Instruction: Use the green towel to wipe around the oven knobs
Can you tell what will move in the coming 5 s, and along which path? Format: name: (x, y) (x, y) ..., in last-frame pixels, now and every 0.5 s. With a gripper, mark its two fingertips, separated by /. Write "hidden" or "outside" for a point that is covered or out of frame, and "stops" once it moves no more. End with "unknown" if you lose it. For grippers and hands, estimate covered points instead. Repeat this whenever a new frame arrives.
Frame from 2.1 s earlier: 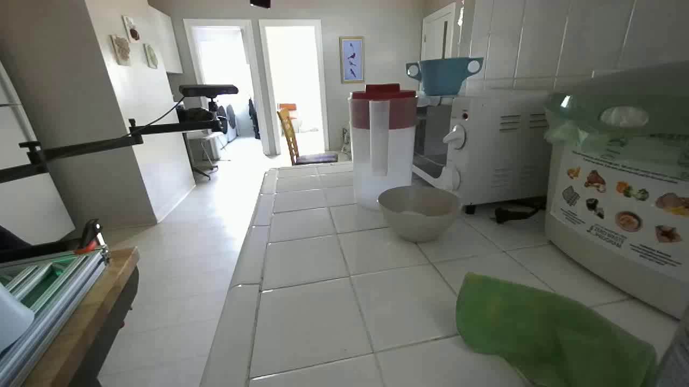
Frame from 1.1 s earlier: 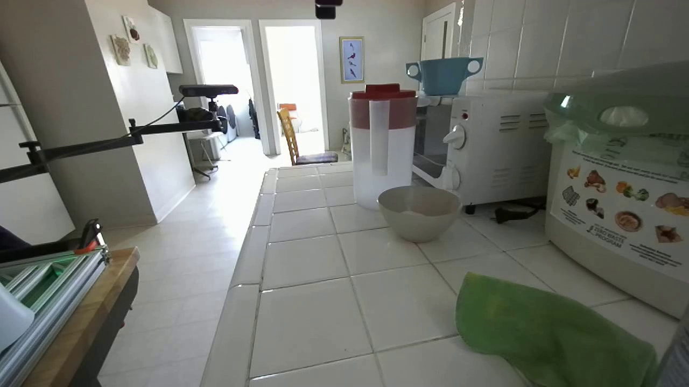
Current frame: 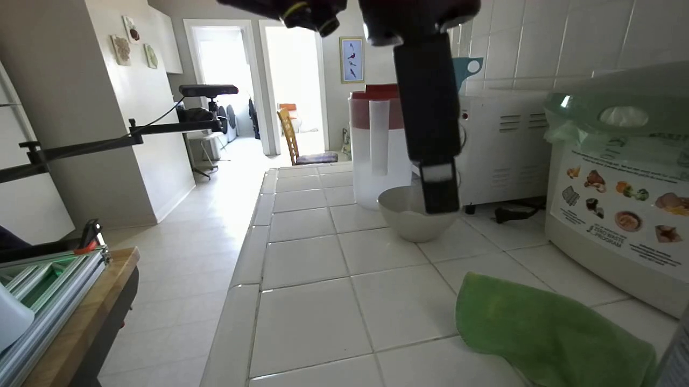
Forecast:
green towel: (551, 335) (551, 335) (551, 335) (551, 335) (554, 336) (560, 342) (584, 321) (574, 199) (459, 119) (369, 50) (394, 55)
gripper: (445, 210)/(440, 171) (510, 319)/(494, 247) (557, 340)/(522, 272) (565, 336)/(529, 277) outside/(565, 330) (597, 378)/(586, 358) (608, 348)/(605, 343) (625, 178)/(621, 176) (464, 106)/(463, 105) (373, 36)/(374, 36) (413, 45)/(412, 45)

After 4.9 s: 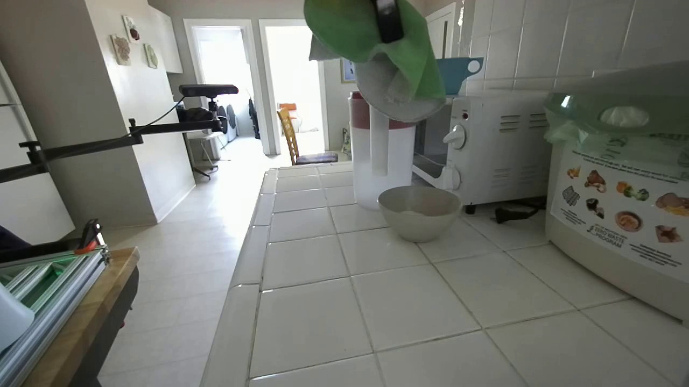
green towel: (382, 52) (423, 66) (435, 90) (442, 87) (440, 108) (437, 130) (435, 136) (434, 129) (432, 121) (434, 131) (436, 128)
gripper: (397, 40)/(396, 40) (436, 55)/(435, 55) (450, 84)/(448, 84) (465, 78)/(463, 78) (469, 93)/(467, 93) (464, 109)/(462, 109) (446, 143)/(444, 143) (435, 126)/(434, 126) (442, 114)/(440, 113) (450, 136)/(448, 135) (441, 118)/(439, 118)

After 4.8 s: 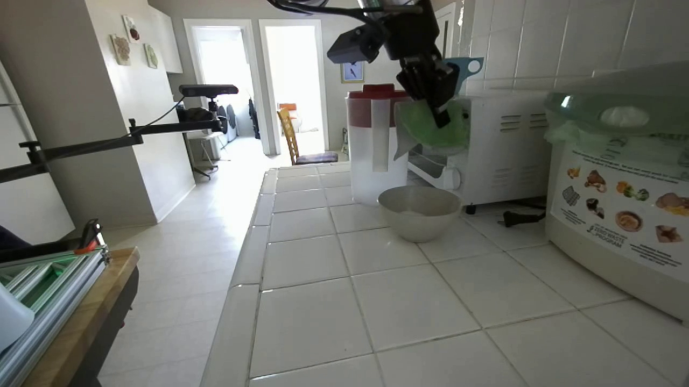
green towel: (432, 127) (442, 130) (439, 129) (441, 129) (465, 130) (469, 121) (472, 112) (463, 103) (481, 90) (490, 102) (492, 100)
gripper: (444, 124)/(442, 124) (460, 125)/(457, 125) (447, 126)/(445, 126) (461, 126)/(459, 126) (467, 124)/(465, 123) (465, 123)/(463, 123) (477, 101)/(475, 101) (460, 94)/(458, 94) (489, 77)/(486, 77) (508, 92)/(506, 92) (508, 92)/(505, 92)

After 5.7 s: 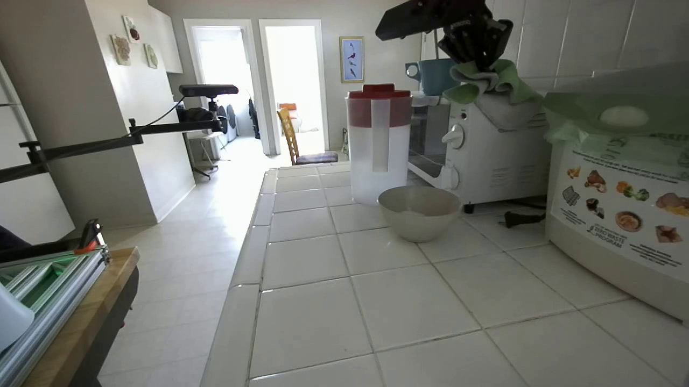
green towel: (493, 91) (490, 90) (491, 96) (491, 95) (478, 85) (459, 70) (368, 47) (305, 57) (339, 96) (351, 134) (364, 181)
gripper: (492, 83)/(489, 84) (480, 88)/(477, 88) (492, 89)/(489, 88) (486, 89)/(484, 89) (490, 88)/(487, 88) (474, 56)/(472, 56) (378, 29)/(377, 30) (318, 42)/(317, 42) (360, 91)/(359, 91) (375, 127)/(374, 127) (380, 182)/(380, 180)

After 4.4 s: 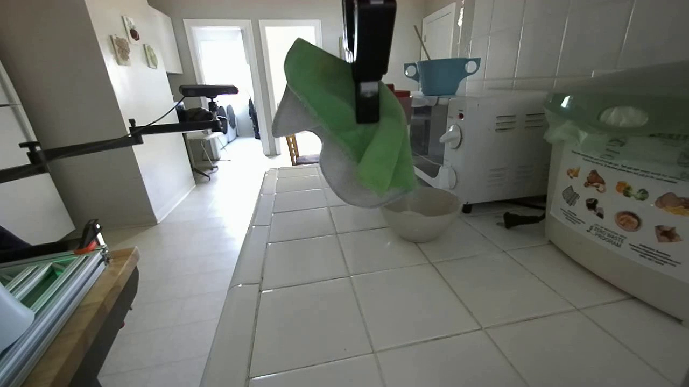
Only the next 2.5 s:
green towel: (349, 125) (362, 169) (374, 233) (379, 268) (382, 307) (382, 307)
gripper: (369, 123)/(368, 123) (381, 164)/(380, 163) (391, 238)/(391, 235) (390, 264)/(392, 260) (399, 240)/(412, 210) (342, 126)/(354, 113)

